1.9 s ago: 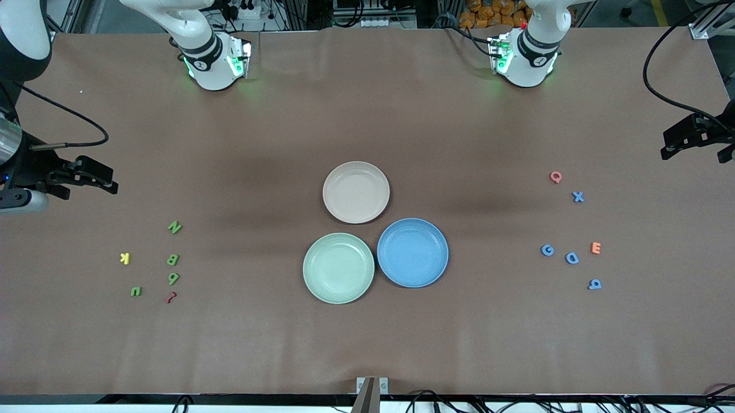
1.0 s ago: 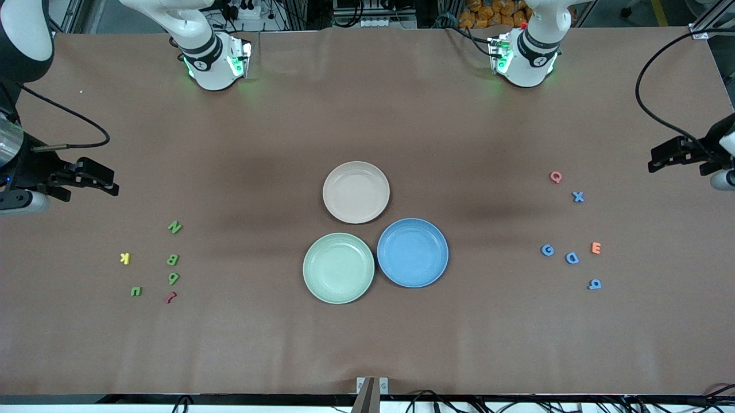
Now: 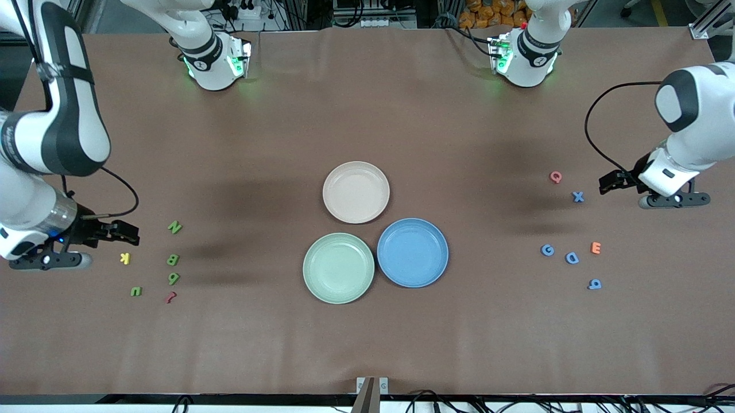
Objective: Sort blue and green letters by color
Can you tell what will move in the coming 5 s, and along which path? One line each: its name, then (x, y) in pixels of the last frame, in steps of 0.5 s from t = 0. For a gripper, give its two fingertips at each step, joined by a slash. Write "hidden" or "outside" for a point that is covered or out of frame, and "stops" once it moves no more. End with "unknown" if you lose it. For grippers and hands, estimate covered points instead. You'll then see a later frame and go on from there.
robot's left gripper: (603, 192)/(637, 191) (577, 184)/(607, 184) (574, 191)/(603, 191) (566, 196)/(593, 197) (565, 197)/(592, 197) (576, 199)/(585, 199) (581, 208)/(589, 207) (513, 226)/(521, 224) (453, 245)/(461, 241) (424, 254)/(432, 250) (414, 257)/(435, 248)
robot's right gripper: (98, 244)/(136, 242) (108, 260)/(143, 257) (111, 273)/(144, 269) (119, 283)/(150, 278) (124, 289)/(152, 283) (130, 290)/(149, 285) (136, 289)/(144, 287) (147, 293)/(155, 291) (197, 287)/(206, 286) (283, 262)/(292, 263) (330, 249)/(339, 251)

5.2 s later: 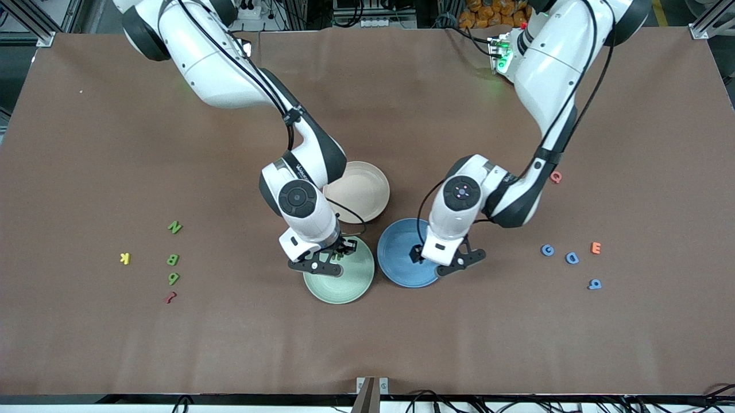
robot's left gripper: (421, 260)/(448, 249) (497, 264)/(528, 254) (522, 252)/(552, 244) (536, 247)/(565, 241) (531, 249)/(559, 244) (535, 253)/(564, 248) (544, 255)/(559, 253) (545, 259)/(556, 256) (508, 265)/(519, 261) (441, 252)/(452, 247) (409, 246)/(420, 241)
robot's right gripper: (334, 252)/(342, 253) (334, 255)/(342, 256) (322, 255)/(348, 258) (296, 257)/(329, 263) (234, 251)/(270, 254) (187, 236)/(223, 239) (160, 229)/(192, 237) (145, 222)/(172, 233) (150, 220)/(172, 229) (158, 222)/(177, 231) (165, 224)/(181, 231)

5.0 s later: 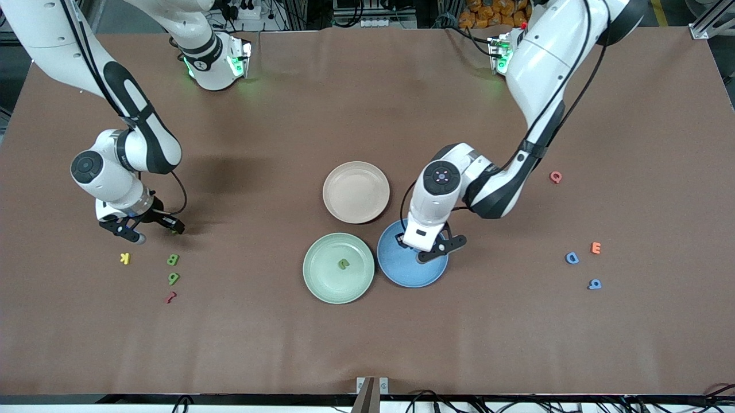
green letter N: (175, 227) (175, 227) hidden hidden hidden hidden hidden hidden hidden (330, 260) (330, 260)
robot's left gripper: (410, 246)/(421, 241) (402, 250)/(421, 242) (422, 264)/(450, 253) (494, 271)/(525, 262) (544, 259)/(574, 250) (558, 257)/(586, 246) (558, 262)/(585, 251) (560, 263)/(586, 253) (569, 264)/(578, 260) (565, 268)/(574, 265) (504, 267)/(513, 262)
robot's right gripper: (165, 224)/(180, 231) (167, 225)/(181, 231) (171, 227)/(180, 231) (193, 225)/(201, 230) (219, 229)/(228, 235) (257, 238)/(265, 245) (299, 250)/(307, 258) (320, 252)/(328, 259) (325, 254)/(333, 261) (312, 246)/(334, 265) (255, 240)/(283, 253)

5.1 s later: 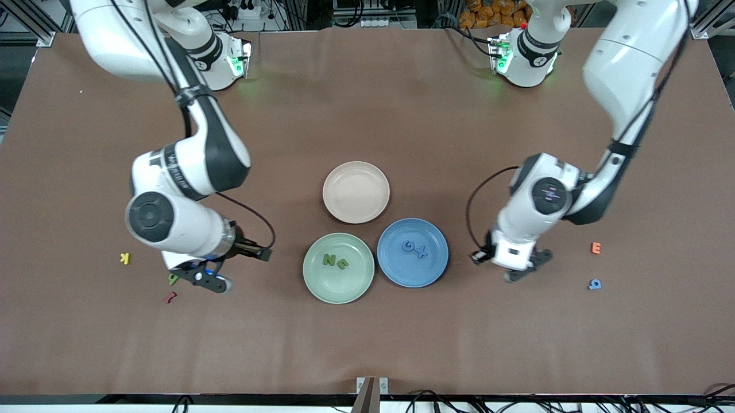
robot's left gripper: (478, 262)/(486, 257) (419, 247)/(428, 241) (416, 245)/(425, 240) (409, 239)/(435, 225) (462, 263)/(489, 250) (544, 276)/(571, 264) (584, 284)/(602, 261) (602, 297)/(615, 271) (588, 301)/(602, 276) (590, 300)/(600, 282) (593, 297)/(598, 288)
robot's right gripper: (238, 243)/(266, 253) (186, 251)/(215, 255) (155, 258)/(184, 258) (149, 260)/(174, 258) (158, 258)/(181, 256) (160, 259)/(181, 257) (161, 261)/(180, 260) (167, 263)/(176, 262) (167, 261)/(176, 260) (192, 264)/(201, 265) (243, 260)/(252, 263)

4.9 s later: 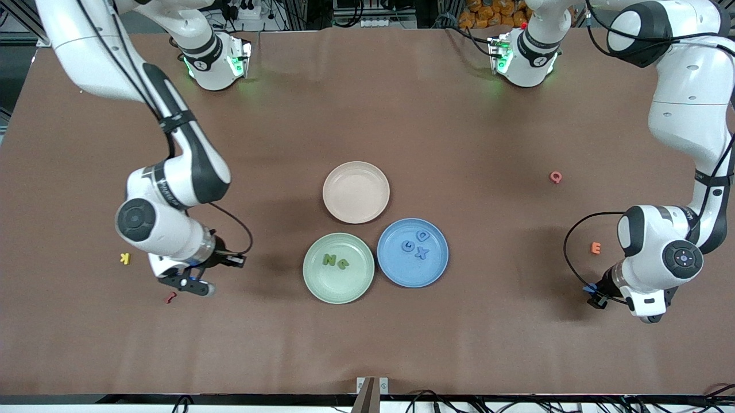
blue letter P: (590, 289) (591, 290) (581, 289) (491, 280) hidden hidden (403, 258) stops
robot's left gripper: (593, 297)/(598, 288) (594, 298)/(600, 289) (583, 297)/(589, 289) (494, 287)/(501, 279) (422, 261)/(430, 253) (424, 261)/(431, 253) (426, 272)/(447, 253) (489, 293)/(513, 272) (528, 271)/(557, 255) (555, 244)/(589, 235) (599, 208)/(636, 203)
robot's right gripper: (232, 262)/(241, 264) (274, 253)/(283, 256) (312, 249)/(320, 253) (334, 248)/(342, 252) (336, 244)/(348, 250) (326, 248)/(344, 258) (275, 258)/(295, 265) (229, 264)/(250, 268) (189, 267)/(210, 268) (159, 273)/(179, 271) (154, 276)/(174, 274)

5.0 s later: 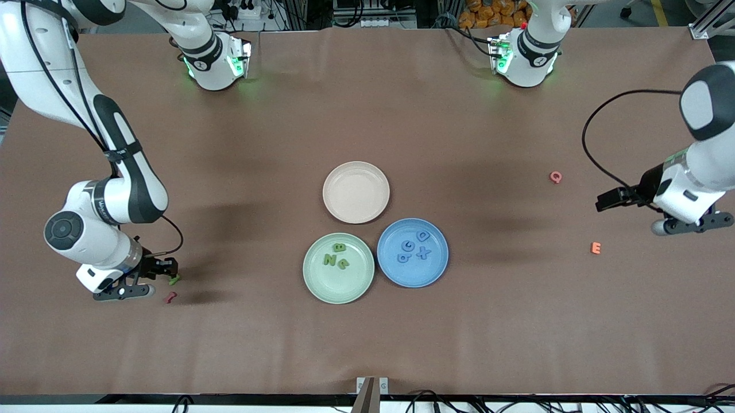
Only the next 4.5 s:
robot's left gripper: (599, 208)/(636, 203) (629, 186)/(671, 181) (644, 158)/(693, 159) (640, 142)/(690, 145) (642, 141)/(692, 144) (643, 141)/(693, 144) (643, 142)/(694, 144) (637, 149)/(686, 152) (630, 158)/(678, 160) (626, 160)/(674, 163)
robot's right gripper: (154, 276)/(174, 274) (159, 280)/(177, 278) (162, 280)/(179, 278) (165, 279)/(180, 277) (169, 279)/(179, 278) (185, 279)/(195, 278) (221, 275)/(231, 276) (272, 261)/(282, 264) (303, 250)/(312, 254) (322, 248)/(331, 252)

